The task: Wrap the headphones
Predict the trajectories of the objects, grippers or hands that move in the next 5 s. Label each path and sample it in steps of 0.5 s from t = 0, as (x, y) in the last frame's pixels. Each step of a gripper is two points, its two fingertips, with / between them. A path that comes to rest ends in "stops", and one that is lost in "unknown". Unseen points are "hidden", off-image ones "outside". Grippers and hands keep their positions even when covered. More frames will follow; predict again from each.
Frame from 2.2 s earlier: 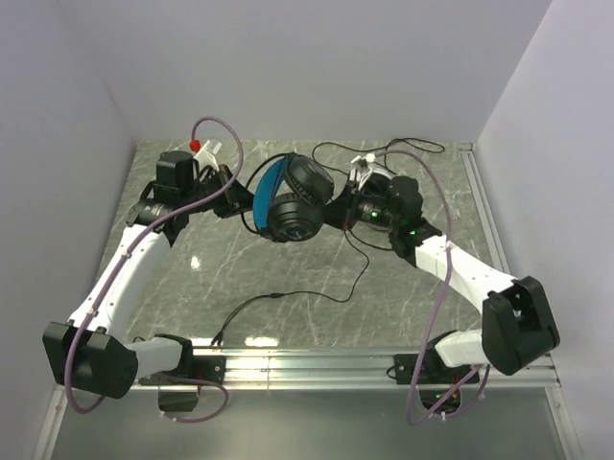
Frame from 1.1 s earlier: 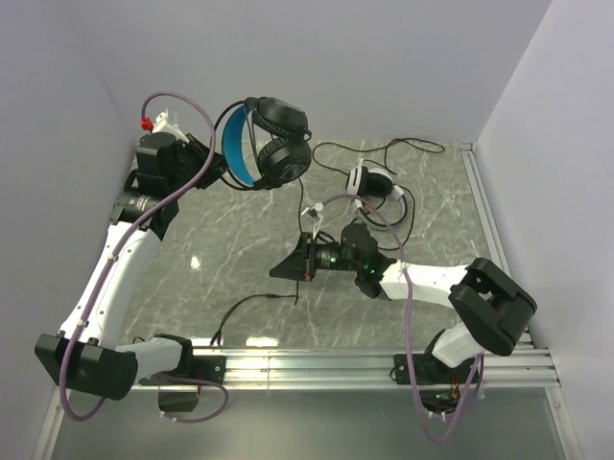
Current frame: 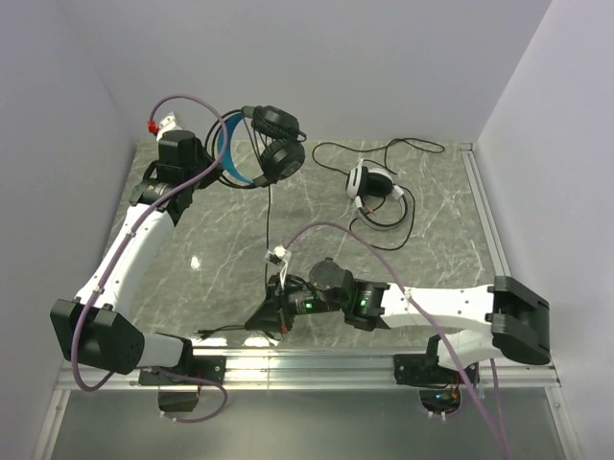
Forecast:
black and blue headphones: (258, 147) (277, 181) (290, 204) (301, 232) (303, 255) (304, 249) (305, 234) (308, 212) (307, 197) (306, 194) (306, 187)
left gripper: (222, 164)/(218, 172) (241, 184)/(239, 192) (263, 198)/(259, 205) (279, 209)/(273, 215) (279, 220)/(272, 225) (273, 221)/(268, 227) (268, 215)/(265, 222) (269, 202)/(266, 210) (266, 192)/(264, 200) (266, 189)/(264, 197) (263, 183)/(262, 190)
right gripper: (246, 324)/(248, 328) (261, 289)/(263, 293) (304, 237)/(306, 241) (331, 218)/(333, 222) (347, 215)/(350, 218) (346, 225)/(349, 228) (342, 231)/(344, 235) (334, 232)/(336, 236) (326, 236)/(328, 240) (319, 238)/(321, 241) (309, 239)/(311, 242)

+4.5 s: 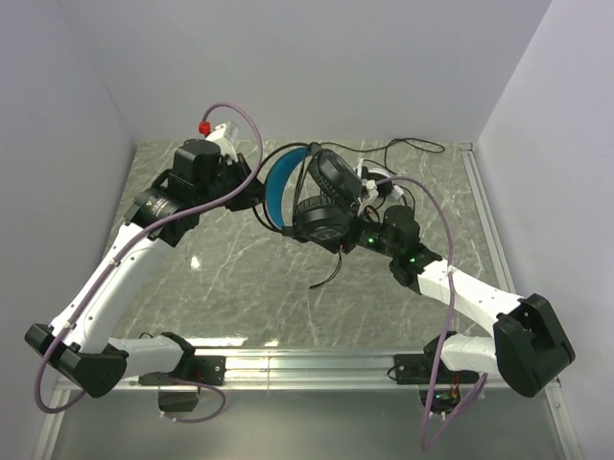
black and blue headphones: (306, 194) (306, 186) (306, 184) (306, 182) (306, 181) (307, 180) (307, 179) (308, 178) (307, 175) (304, 172) (299, 177)
left gripper: (266, 189)/(264, 196) (263, 182)/(262, 190) (262, 179)/(261, 186) (263, 177)/(262, 185) (263, 177)/(262, 184) (263, 176)/(262, 183) (263, 175)/(262, 183) (264, 175)/(263, 182) (263, 173)/(262, 181) (261, 174)/(259, 182) (259, 181)/(257, 189)
right gripper: (319, 238)/(320, 241) (308, 239)/(310, 242) (311, 245)/(313, 249) (316, 248)/(317, 253) (318, 254)/(324, 263) (319, 260)/(331, 273) (317, 259)/(333, 275) (312, 245)/(330, 263) (306, 251)/(317, 263) (299, 269)/(303, 275) (294, 289)/(297, 292)

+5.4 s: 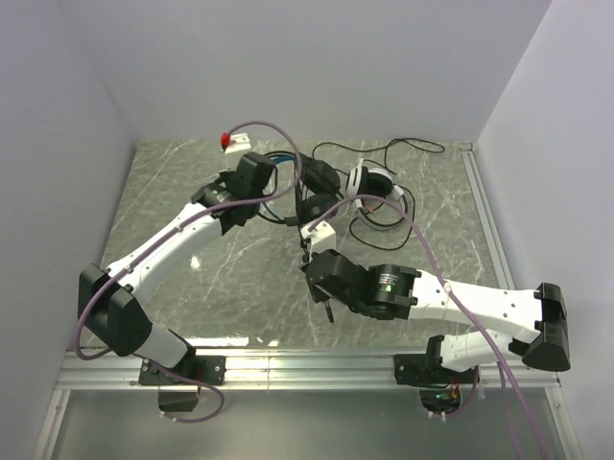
black and blue headphones: (299, 189) (305, 212) (307, 230) (305, 246) (306, 256) (310, 269) (313, 284) (314, 293) stops
left gripper: (266, 190)/(263, 196) (279, 201)/(274, 207) (281, 209)/(275, 215) (281, 220)/(275, 226) (284, 229)/(277, 234) (291, 240)/(284, 245) (298, 250)/(292, 255) (303, 257)/(296, 262) stops
right gripper: (302, 267)/(306, 270) (311, 258)/(315, 258) (318, 263)/(323, 261) (309, 273)/(314, 270) (306, 271)/(311, 269) (306, 272)/(311, 269) (307, 276)/(312, 273) stops

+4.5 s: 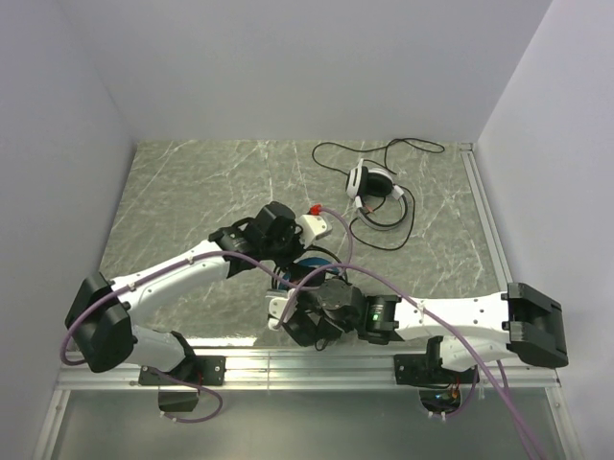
black and blue headphones: (311, 297) (312, 298) (313, 297) (315, 294) (316, 289) (320, 281) (325, 272) (330, 265) (331, 261) stops
left gripper: (299, 260)/(293, 264) (303, 260)/(296, 264) (306, 259)/(299, 264) (310, 257)/(303, 262) (306, 252)/(299, 257) (306, 245)/(299, 250) (307, 238)/(300, 244) (309, 233)/(303, 239) stops
right gripper: (304, 278)/(309, 275) (304, 279)/(308, 276) (303, 279)/(308, 276) (301, 275)/(306, 272) (303, 269)/(308, 267) (308, 268)/(313, 264) (314, 264)/(319, 260) (319, 253)/(323, 249) (324, 246)/(328, 242) (331, 244)/(335, 240) (329, 242)/(336, 247)

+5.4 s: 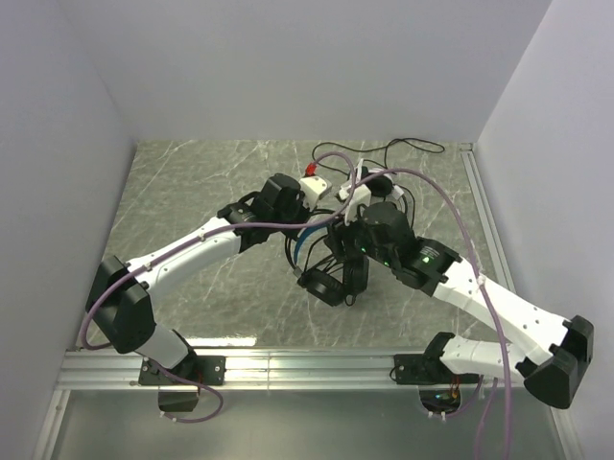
black and blue headphones: (328, 258) (327, 255) (324, 252) (320, 249) (320, 247) (320, 246) (321, 244) (293, 209) (229, 164) (202, 168) (198, 172)
left gripper: (308, 228)/(302, 234) (304, 225)/(298, 231) (300, 224)/(294, 229) (296, 223)/(290, 228) (295, 222)/(289, 228) (296, 221)/(290, 227) (296, 220)/(290, 226) (261, 200)/(257, 205) (201, 174)/(195, 182) (179, 180)/(169, 196) (177, 180)/(160, 209)
right gripper: (324, 240)/(336, 255) (334, 234)/(343, 249) (339, 226)/(346, 248) (344, 218)/(349, 246) (317, 232)/(320, 245) (300, 240)/(302, 244) (312, 233)/(314, 238) (348, 214)/(351, 218) (351, 213)/(354, 217) (356, 218)/(360, 224) (361, 219)/(367, 228)

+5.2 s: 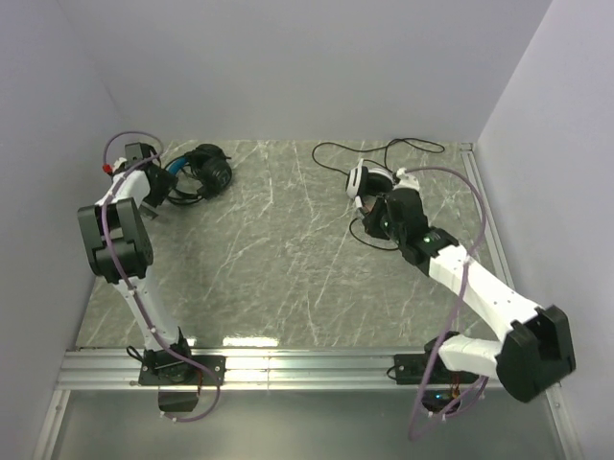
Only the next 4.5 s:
white and black headphones: (376, 195) (376, 195) (376, 195) (376, 197) (377, 198) (377, 200) (358, 213) (345, 224) (339, 229) (334, 235)
left gripper: (177, 180)/(156, 214) (186, 180)/(168, 214) (213, 184)/(194, 211) (229, 188)/(225, 214) (248, 189)/(259, 213) (267, 190)/(293, 212) (309, 200)/(320, 231) (332, 209)/(333, 242) (329, 220)/(328, 245) (326, 230)/(322, 247)
right gripper: (363, 219)/(369, 230) (368, 212)/(386, 229) (380, 211)/(401, 235) (385, 211)/(404, 232) (391, 211)/(406, 228) (397, 211)/(408, 224) (381, 223)/(392, 233) (369, 233)/(379, 240) (363, 240)/(373, 247) (356, 246)/(367, 253)

